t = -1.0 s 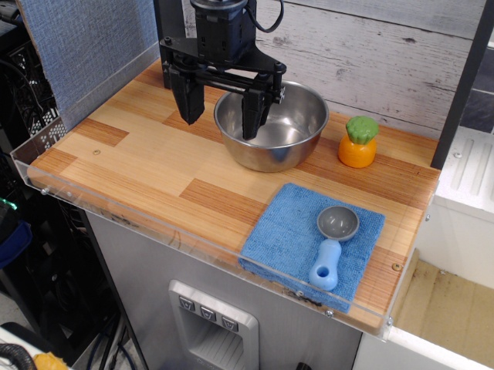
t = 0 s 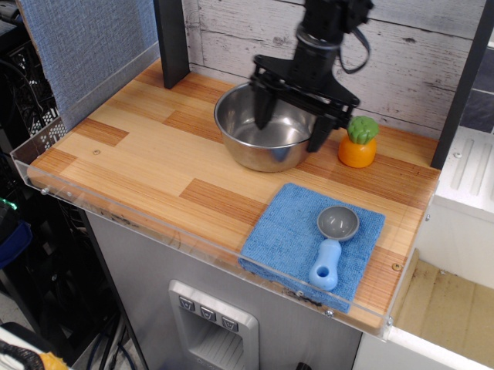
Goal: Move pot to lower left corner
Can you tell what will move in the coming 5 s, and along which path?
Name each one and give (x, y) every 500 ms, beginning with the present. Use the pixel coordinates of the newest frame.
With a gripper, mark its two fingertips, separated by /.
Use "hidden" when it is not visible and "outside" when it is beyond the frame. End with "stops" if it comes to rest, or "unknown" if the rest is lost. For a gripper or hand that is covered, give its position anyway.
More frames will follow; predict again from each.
steel pot: (271, 126) (271, 126) (253, 128) (207, 116) (134, 86) (115, 109) (96, 132) (104, 131) (113, 130) stops
black robot gripper: (261, 128)/(312, 151) (280, 139)/(320, 158) (287, 149)/(300, 156) (247, 127)/(258, 133) (171, 90)/(183, 96) (152, 115)/(163, 120) (132, 140)/(143, 145) (131, 128)/(160, 139) (130, 116)/(177, 133) (143, 94)/(193, 108) (167, 86)/(215, 99)

